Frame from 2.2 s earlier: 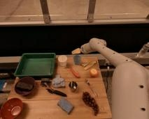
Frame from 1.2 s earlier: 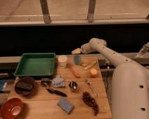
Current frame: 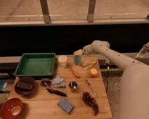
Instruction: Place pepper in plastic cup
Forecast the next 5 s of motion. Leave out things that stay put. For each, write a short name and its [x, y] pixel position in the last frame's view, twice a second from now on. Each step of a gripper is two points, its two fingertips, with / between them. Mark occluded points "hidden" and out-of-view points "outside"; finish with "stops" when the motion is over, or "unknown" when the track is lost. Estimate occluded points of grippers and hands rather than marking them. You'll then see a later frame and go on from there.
robot's right gripper: [74, 54]/[85, 51] [76, 56]/[87, 54] [76, 61]/[88, 57] [74, 64]/[85, 59] [71, 66]/[81, 61] [70, 69]/[80, 64] [69, 71]/[80, 66] [67, 72]/[77, 67] [66, 73]/[76, 68] [67, 73]/[74, 69] [71, 71]/[72, 70]

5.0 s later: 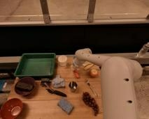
red chili pepper: [76, 73] [76, 73] [80, 71] [84, 63] [82, 53] [80, 48] [81, 49] [80, 50] [76, 51] [75, 53] [76, 54]
robot's right gripper: [71, 71]/[72, 70] [70, 71]/[71, 71] [75, 67]/[76, 66] [80, 59]/[80, 58] [78, 48]/[78, 48] [76, 44]/[77, 44] [79, 46]/[79, 46] [76, 47]/[77, 46] [71, 47]/[72, 47] [70, 49]/[71, 49] [72, 51]/[72, 51]

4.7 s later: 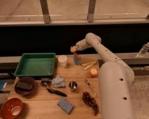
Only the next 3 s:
red chili pepper: [75, 53] [76, 55] [75, 55] [75, 55] [76, 55] [76, 56] [77, 56]
robot's right gripper: [71, 50]/[72, 50] [71, 51]/[72, 51] [71, 51]/[72, 51] [69, 52]/[73, 51] [67, 53]/[76, 51] stops

